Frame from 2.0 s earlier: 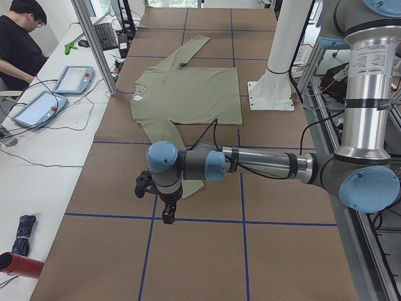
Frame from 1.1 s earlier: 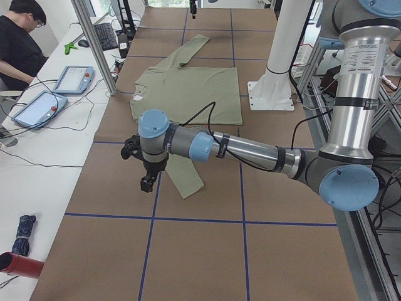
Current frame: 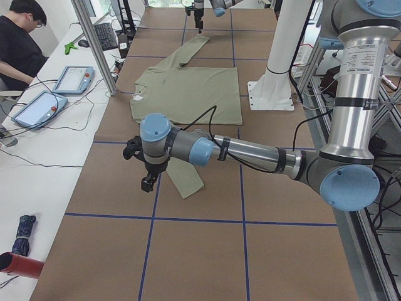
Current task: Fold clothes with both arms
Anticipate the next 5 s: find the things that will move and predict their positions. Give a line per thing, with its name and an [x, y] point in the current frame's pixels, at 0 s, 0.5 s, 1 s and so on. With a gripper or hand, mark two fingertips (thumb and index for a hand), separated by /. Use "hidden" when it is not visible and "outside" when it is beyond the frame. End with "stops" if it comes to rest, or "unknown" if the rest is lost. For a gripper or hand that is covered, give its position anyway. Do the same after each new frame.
robot's right gripper: [200, 35]/[197, 30] [201, 38]/[198, 33] [202, 39]/[199, 35] [203, 39]/[200, 34] [203, 39]/[201, 36] [201, 38]/[201, 38] [200, 38]/[200, 38] [193, 38]/[192, 38] [183, 49]/[182, 49] [167, 58]/[167, 57] [154, 69]/[154, 69]

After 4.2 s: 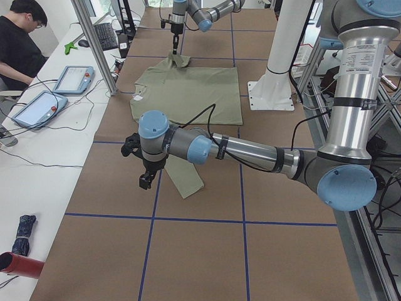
robot's left gripper: [148, 186]/[161, 168] [148, 187]/[161, 169] [148, 187]/[161, 169] [149, 189]/[161, 171] [149, 190]/[161, 172] [147, 187]/[158, 169] [144, 185]/[156, 167] [145, 186]/[155, 167] [159, 182]/[164, 164] [182, 181]/[181, 164] [188, 192]/[186, 175]
robot's right gripper: [177, 54]/[177, 54] [160, 61]/[160, 60] [158, 76]/[158, 76] [169, 90]/[169, 89] [167, 96]/[167, 95] [167, 97]/[167, 97] [168, 100]/[168, 96] [167, 98]/[169, 92] [169, 78]/[172, 71] [175, 53]/[176, 46] [182, 39]/[181, 33]

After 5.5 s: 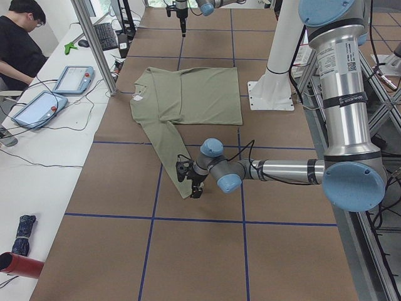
olive green long-sleeve shirt: [183, 104] [183, 104] [183, 104] [183, 104] [183, 103] [183, 101] [183, 100] [184, 98] stops
robot's left gripper: [192, 197]/[189, 180] [194, 199]/[191, 182] [194, 196]/[192, 183] [193, 189]/[193, 187] [193, 173]/[193, 172] [177, 135]/[177, 134] [164, 89]/[164, 88] [174, 56]/[174, 56] [178, 58]/[178, 58] [188, 56]/[186, 53] [190, 70]/[186, 58]
robot's right gripper: [184, 38]/[183, 31] [185, 38]/[183, 31] [185, 37]/[183, 31] [185, 37]/[184, 31] [187, 37]/[186, 30] [192, 33]/[190, 27] stops

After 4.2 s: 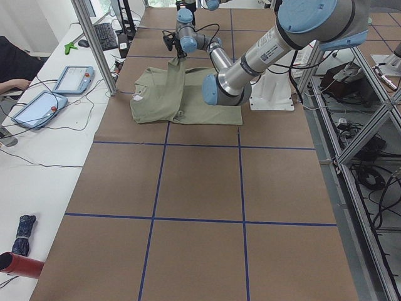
robot's left gripper: [180, 58]/[179, 57] [190, 59]/[187, 52] [190, 74]/[186, 62] [196, 87]/[195, 75] [201, 100]/[202, 87] [201, 108]/[203, 95] stops
robot's right gripper: [194, 31]/[192, 24] [194, 31]/[192, 25] [193, 32]/[192, 26] [196, 46]/[196, 41] [210, 60]/[211, 54] [225, 71]/[225, 64] [229, 72]/[229, 65] [232, 73]/[233, 66] stops

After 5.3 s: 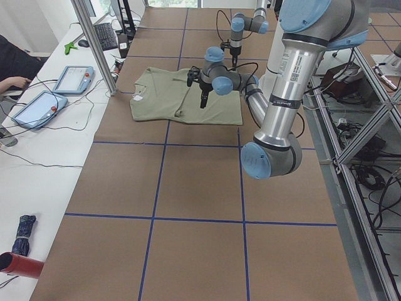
olive green long-sleeve shirt: [186, 95] [186, 95] [186, 95] [186, 95] [186, 95] [186, 95] [186, 95] [186, 95] [187, 94] [189, 93] [196, 91]
human hand on the right: outside outside [36, 53]/[40, 53] [34, 50]/[38, 50] [31, 47]/[36, 48] [31, 47]/[36, 47] [31, 48]/[37, 47] [31, 48]/[37, 46] [37, 52]/[42, 51] [43, 56]/[48, 55] [46, 58]/[51, 57]
robot's left gripper: [202, 108]/[204, 95] [202, 110]/[204, 97] [216, 117]/[214, 105] [238, 118]/[234, 107] [242, 123]/[238, 112] [241, 126]/[237, 117] [240, 126]/[237, 119] [239, 124]/[238, 121] [238, 121]/[238, 120] [241, 114]/[240, 113] [254, 102]/[253, 101]
robot's right gripper: [234, 71]/[234, 70] [234, 69]/[234, 69] [233, 67]/[233, 67] [233, 67]/[233, 66] [233, 67]/[233, 67] [233, 67]/[233, 67] [233, 67]/[233, 67] [232, 67]/[232, 66] [232, 66]/[232, 66] [233, 62]/[233, 61] [245, 51]/[245, 51]

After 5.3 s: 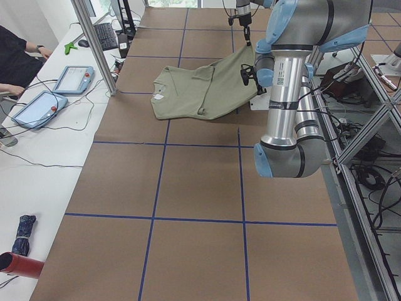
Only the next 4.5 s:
olive green long-sleeve shirt: [204, 88] [196, 91] [190, 91] [184, 91] [181, 90] [179, 90] [178, 90] [178, 90] [177, 91] [177, 93]
robot's left gripper: [259, 95]/[259, 94] [235, 93]/[234, 92] [201, 93]/[201, 93] [179, 100]/[179, 99] [164, 109]/[164, 109] [159, 114]/[159, 113] [156, 110]/[155, 110] [152, 110]/[152, 110] [152, 111]/[152, 110] [152, 114]/[151, 104]
robot's right gripper: [249, 47]/[249, 46] [226, 47]/[226, 46] [196, 44]/[197, 44] [176, 47]/[176, 46] [166, 52]/[167, 52] [165, 52]/[166, 52] [162, 54]/[162, 54] [160, 56]/[161, 56] [160, 56]/[160, 56] [159, 57]/[163, 53]

